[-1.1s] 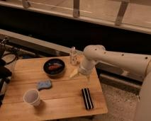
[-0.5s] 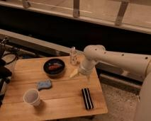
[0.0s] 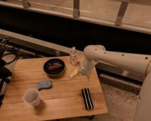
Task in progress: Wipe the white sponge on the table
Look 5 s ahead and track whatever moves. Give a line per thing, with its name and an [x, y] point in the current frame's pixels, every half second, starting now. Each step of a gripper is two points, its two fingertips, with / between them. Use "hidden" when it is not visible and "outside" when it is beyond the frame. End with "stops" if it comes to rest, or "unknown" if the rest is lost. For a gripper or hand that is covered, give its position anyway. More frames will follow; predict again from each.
robot's right gripper: [71, 79]/[86, 81] [71, 79]/[86, 81] [67, 79]/[83, 80] [60, 79]/[76, 79] [56, 78]/[72, 78] [52, 78]/[69, 77] [49, 78]/[66, 77] [48, 79]/[65, 77] [47, 80]/[63, 77] [45, 81]/[61, 78] [43, 83]/[59, 79]

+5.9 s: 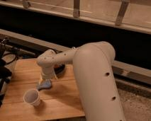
blue sponge: [44, 85] [44, 85] [44, 85] [44, 85] [44, 85] [44, 85] [43, 85] [41, 85] stops
robot's right gripper: [40, 86]/[56, 81] [38, 88]/[54, 82] [38, 89]/[53, 83] [39, 88]/[54, 82] [41, 85]/[56, 80] [38, 87]/[53, 83] [41, 89]/[50, 86] [45, 89]/[49, 88] [45, 90]/[50, 88] [39, 86]/[54, 81] [38, 83]/[54, 78]

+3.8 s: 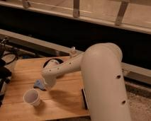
blue sponge: [41, 85] [41, 85] [41, 86] [41, 86] [42, 86] [42, 87] [42, 87] [43, 87] [43, 88] [44, 88] [45, 89]
robot's right gripper: [45, 90]/[50, 89] [41, 89]/[52, 85] [37, 83]/[54, 78] [37, 83]/[53, 79] [37, 87]/[52, 82] [40, 88]/[50, 84] [44, 87]/[46, 87] [45, 88]/[46, 87] [46, 89]/[48, 89] [48, 90]/[49, 89] [50, 91]/[51, 90]

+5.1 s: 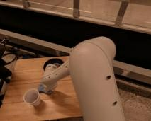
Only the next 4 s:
blue sponge: [46, 89] [46, 88] [47, 87] [48, 86] [48, 86] [49, 85] [50, 84] stops
robot's right gripper: [50, 91]/[51, 91] [50, 91]/[51, 91] [50, 91]/[51, 90] [50, 91]/[51, 90] [50, 90]/[52, 90] [53, 89]/[54, 89] [54, 86]/[55, 86] [50, 85]/[59, 86] [47, 84]/[60, 86]

